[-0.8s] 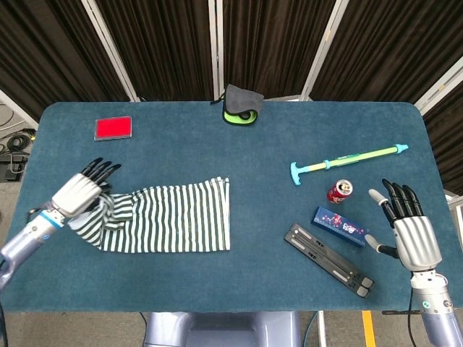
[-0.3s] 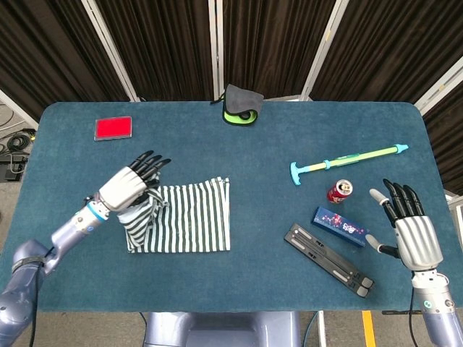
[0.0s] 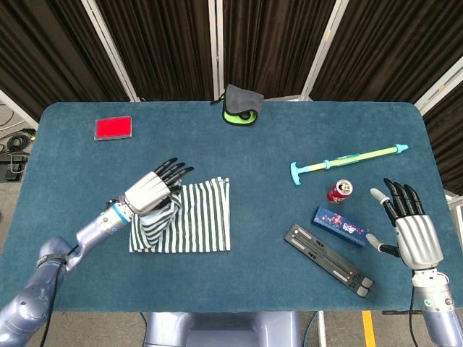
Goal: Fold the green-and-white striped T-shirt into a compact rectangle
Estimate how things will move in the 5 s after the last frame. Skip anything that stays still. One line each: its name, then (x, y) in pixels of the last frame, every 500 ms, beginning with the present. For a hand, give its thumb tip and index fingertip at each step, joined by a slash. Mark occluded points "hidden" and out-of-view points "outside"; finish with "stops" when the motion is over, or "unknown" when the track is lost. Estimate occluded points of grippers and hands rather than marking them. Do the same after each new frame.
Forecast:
left robot hand: (176, 194)/(193, 168) (200, 196)/(218, 174) (211, 197)/(227, 177) (204, 208)/(232, 176) (198, 208)/(222, 172) (189, 222)/(219, 188) (205, 221)/(233, 187) (216, 227)/(245, 194) (214, 219)/(241, 180) (156, 206)/(166, 157) (89, 226)/(79, 173)
right robot hand: (367, 235)/(372, 189) (369, 233)/(374, 188) (370, 233)/(376, 187) (370, 233)/(375, 189) (367, 236)/(373, 191) (369, 235)/(375, 190) (372, 234)/(378, 188) (374, 233)/(381, 187) (373, 235)/(379, 190) (377, 238)/(387, 186) (383, 237)/(394, 186)

